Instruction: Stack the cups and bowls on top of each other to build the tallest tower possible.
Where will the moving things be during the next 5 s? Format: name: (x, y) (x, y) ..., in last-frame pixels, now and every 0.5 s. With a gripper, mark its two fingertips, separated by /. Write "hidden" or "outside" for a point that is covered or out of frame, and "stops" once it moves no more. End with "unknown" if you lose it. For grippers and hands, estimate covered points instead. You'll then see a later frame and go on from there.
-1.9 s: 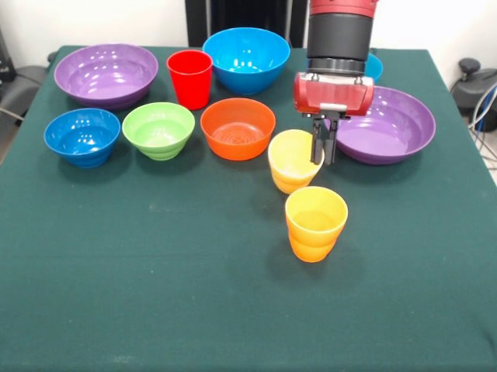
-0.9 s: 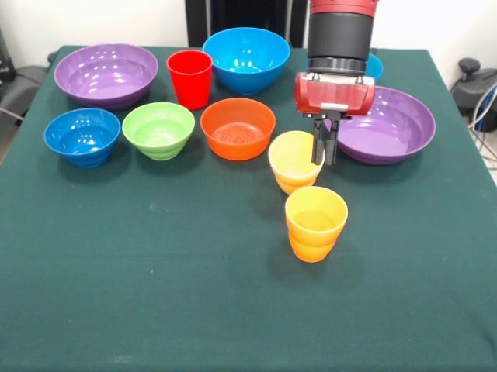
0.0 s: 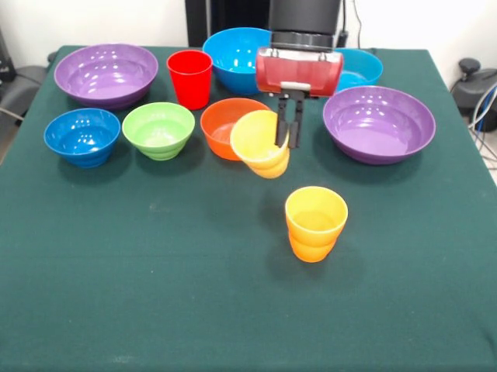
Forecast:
pale yellow cup: (261, 143) (245, 134) (242, 142) (248, 157) (258, 174) (265, 177) (264, 183) (195, 227) (132, 217) (103, 185) (99, 175)
gripper: (290, 146)/(290, 146) (275, 138)/(275, 138) (264, 147)/(264, 147) (275, 160)/(275, 160) (286, 183)/(286, 183) (297, 184)/(297, 184) (311, 177)/(305, 177) (306, 189)/(268, 187) (287, 186)/(249, 183) (287, 184)/(249, 181) (287, 180)/(250, 178)

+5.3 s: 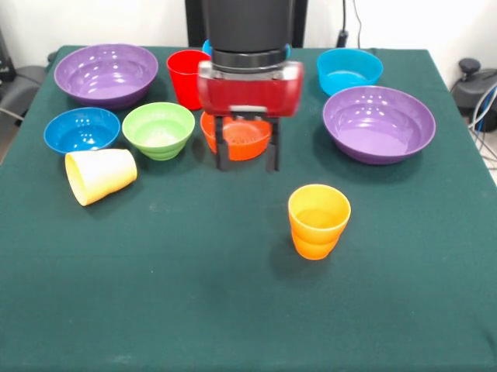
gripper: (271, 171)/(235, 170) (179, 161)/(146, 158) (172, 177)/(141, 175) (209, 191)/(179, 190) (222, 190)/(192, 190) (226, 187)/(196, 188) (241, 181)/(208, 182) (277, 166)/(243, 168) (287, 146)/(253, 149) (294, 130)/(262, 133) (304, 122)/(273, 126)

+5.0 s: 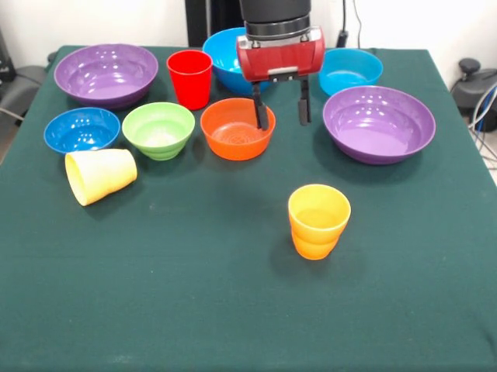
gripper: (304, 121)/(274, 125) (298, 99)/(269, 103) (263, 46)/(234, 49) (236, 23)/(207, 25) (247, 26)/(218, 29) (260, 43)/(232, 46) (261, 68)/(234, 71) (237, 88)/(212, 91) (216, 83)/(191, 85) (218, 80)/(192, 82) (223, 79)/(197, 81)

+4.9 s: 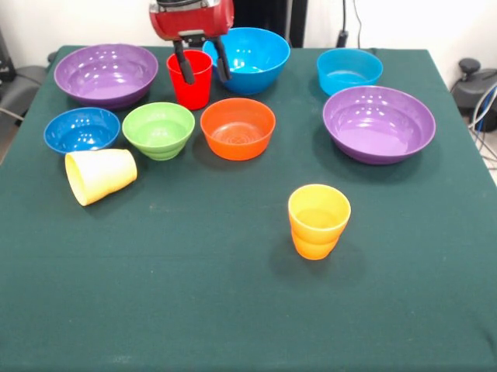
red cup: (190, 78) (190, 78) (190, 78) (190, 78) (190, 78) (190, 78) (195, 78) (196, 78) (196, 79) (193, 77) (186, 68)
large blue bowl: (246, 60) (246, 60) (246, 60) (246, 60) (246, 60) (246, 60) (248, 59) (253, 56) (258, 57) (259, 64) (250, 59)
gripper: (224, 79)/(197, 81) (228, 75)/(202, 77) (220, 52)/(195, 54) (199, 46)/(175, 48) (202, 50)/(179, 52) (231, 62)/(208, 65) (236, 71)/(214, 74) (233, 80)/(211, 82) (225, 81)/(218, 81) (220, 81)/(216, 81) (209, 76)/(208, 76)

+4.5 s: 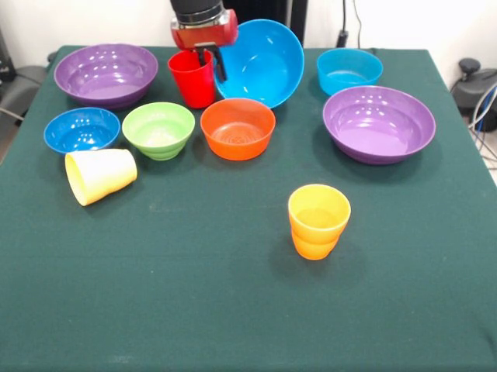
red cup: (193, 77) (186, 68) (181, 42) (182, 9) (182, 15) (183, 16) (198, 12) (208, 2) (219, 2) (227, 12) (255, 29)
large blue bowl: (259, 64) (250, 59) (247, 44) (252, 24) (255, 30) (258, 32) (276, 28) (293, 15) (300, 12) (302, 23) (324, 38)
gripper: (220, 81)/(216, 81) (211, 77)/(209, 77) (205, 42)/(204, 42) (206, 6)/(205, 6) (211, 16)/(211, 16) (210, 19)/(210, 18) (228, 9)/(228, 9) outside outside (254, 8)/(254, 8) (282, 30)/(282, 30)

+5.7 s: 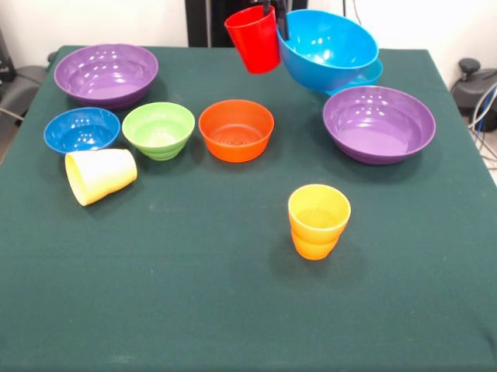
red cup: (254, 39) (253, 47) (252, 53) (262, 74) (263, 89) (240, 104) (214, 112) (200, 115) (193, 114) (186, 101) (193, 77)
large blue bowl: (327, 50) (330, 59) (331, 65) (347, 84) (353, 98) (331, 111) (306, 117) (292, 118) (288, 118) (282, 107) (288, 87)
gripper: (281, 40)/(281, 40) (280, 49)/(280, 49) (280, 54)/(280, 54) (293, 73)/(292, 73) (297, 91)/(297, 91) (272, 105)/(271, 105) (245, 112)/(245, 112) (229, 115)/(229, 115) (226, 113)/(226, 113) (220, 100)/(219, 100) (225, 76)/(225, 76)

